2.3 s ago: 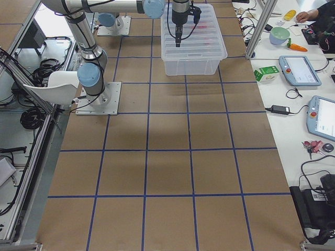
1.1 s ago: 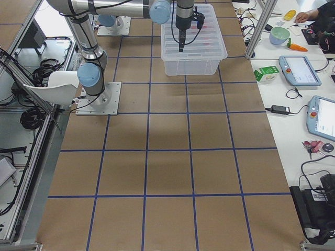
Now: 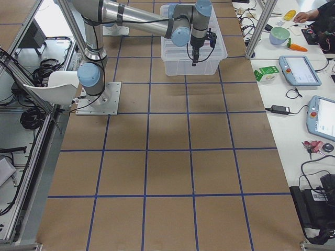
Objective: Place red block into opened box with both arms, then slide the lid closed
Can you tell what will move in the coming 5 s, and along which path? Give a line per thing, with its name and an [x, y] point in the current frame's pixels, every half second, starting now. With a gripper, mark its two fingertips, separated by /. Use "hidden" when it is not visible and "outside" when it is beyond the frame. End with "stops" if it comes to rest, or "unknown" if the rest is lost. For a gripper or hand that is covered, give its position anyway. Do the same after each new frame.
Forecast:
clear plastic box lid: [192, 32] [192, 32] [192, 32] [193, 32] [193, 36] [193, 39] [194, 43] [194, 47] [195, 51] stops
robot's left gripper: outside outside outside outside outside/[180, 4] [183, 4]/[181, 9] [185, 9]/[182, 14] [184, 11]/[183, 14] [185, 8]/[184, 10] [184, 1]/[183, 3] outside
robot's right gripper: [193, 55]/[193, 66] [193, 57]/[193, 67] [194, 59]/[194, 69] [195, 60]/[196, 70] [196, 62]/[196, 73] [197, 67]/[197, 78] [197, 73]/[199, 84] [197, 78]/[199, 89] [197, 81]/[199, 92] [197, 81]/[200, 92] [196, 70]/[197, 82]

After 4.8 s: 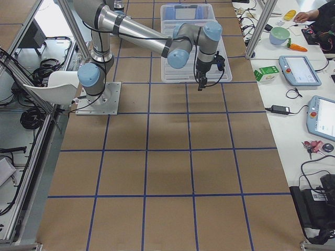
robot's left gripper: outside outside/[185, 1] [184, 8]/[184, 11] [181, 19]/[181, 22] [179, 23]/[179, 26] [178, 26]/[177, 28] [176, 28]/[176, 31] [176, 27]/[176, 31] [178, 20]/[177, 27] [178, 5]/[178, 12] outside
robot's right gripper: [197, 76]/[199, 87] [194, 62]/[194, 74] [193, 57]/[192, 69] [192, 56]/[192, 68] [189, 54]/[188, 66] [188, 51]/[187, 63] [197, 54]/[196, 67] [199, 53]/[199, 65] [199, 55]/[198, 67] [196, 55]/[196, 67] [187, 52]/[187, 63]

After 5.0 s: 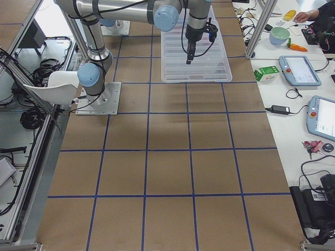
clear plastic box lid: [195, 51] [195, 51] [195, 51] [195, 51] [195, 51] [195, 49] [194, 45] [194, 40] [193, 38] [193, 35] [192, 32]
robot's right gripper: [188, 52]/[187, 63] [184, 60]/[184, 72] [189, 78]/[190, 91] [193, 85]/[194, 97] [195, 87]/[196, 99] [196, 84]/[197, 96] [196, 78]/[198, 89] [196, 72]/[197, 83] [196, 67]/[196, 78] [195, 64]/[195, 74] [194, 62]/[194, 71]

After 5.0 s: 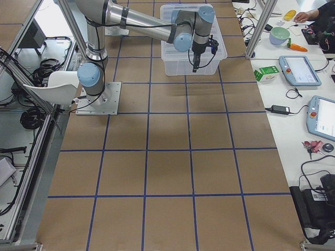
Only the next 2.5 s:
robot's right gripper: [195, 62]/[194, 72] [194, 61]/[194, 71] [195, 55]/[195, 65] [184, 40]/[183, 50] [178, 39]/[178, 49] [177, 36]/[176, 46]

